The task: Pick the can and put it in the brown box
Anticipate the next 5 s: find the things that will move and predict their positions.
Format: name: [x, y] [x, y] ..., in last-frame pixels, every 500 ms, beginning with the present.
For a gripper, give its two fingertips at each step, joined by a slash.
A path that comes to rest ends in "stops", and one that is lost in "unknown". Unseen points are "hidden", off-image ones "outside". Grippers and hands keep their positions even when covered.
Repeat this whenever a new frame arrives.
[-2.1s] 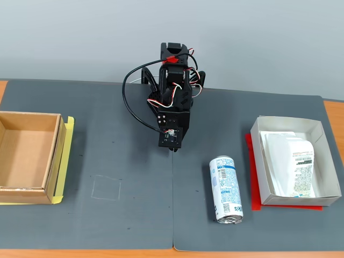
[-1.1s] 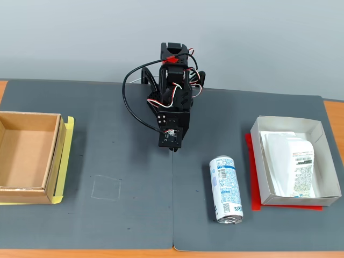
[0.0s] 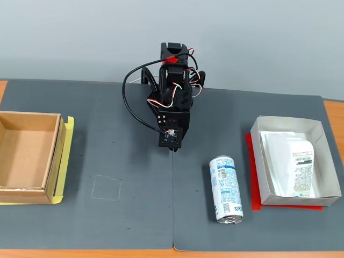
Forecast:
gripper: [173, 152]/[173, 152] [173, 152]/[173, 152] [178, 148]/[178, 148] [182, 148]/[181, 148] [194, 157]/[193, 157] [217, 160]/[216, 160] [230, 168]/[229, 168] [236, 171]/[209, 173] [241, 178]/[213, 180] [239, 184]/[212, 185] [239, 191]/[212, 192]

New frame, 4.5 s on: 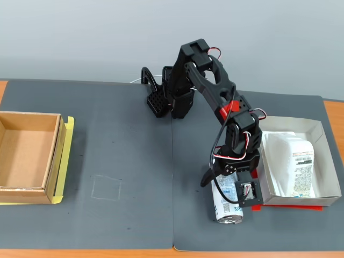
white and blue drink can: [226, 190] [225, 190] [225, 190] [225, 190] [226, 191] [183, 172] [139, 153] [85, 126] [36, 124] [20, 135] [16, 144]
gripper: [239, 184]/[212, 185] [239, 191]/[212, 192] [234, 193]/[208, 193] [233, 193]/[213, 194] [234, 194]/[222, 194] [231, 188]/[218, 190] [165, 169]/[151, 171] [89, 133]/[74, 128] [37, 128]/[22, 122] [20, 145]/[5, 139] [19, 151]/[4, 145]

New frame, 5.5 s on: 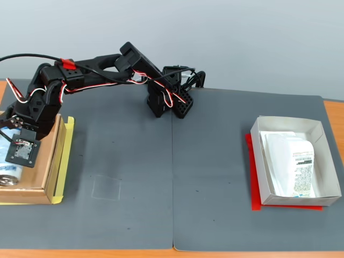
white and blue drink can: [12, 153] [26, 154] [29, 154] stops
gripper: [19, 151]/outside [33, 135]/[7, 121] [68, 108]/[47, 89] [133, 105]/[123, 100] [175, 102]/[175, 102] [180, 129]/[179, 129] [169, 160]/[169, 159] [167, 157]/[166, 157] [172, 151]/[172, 151] stops

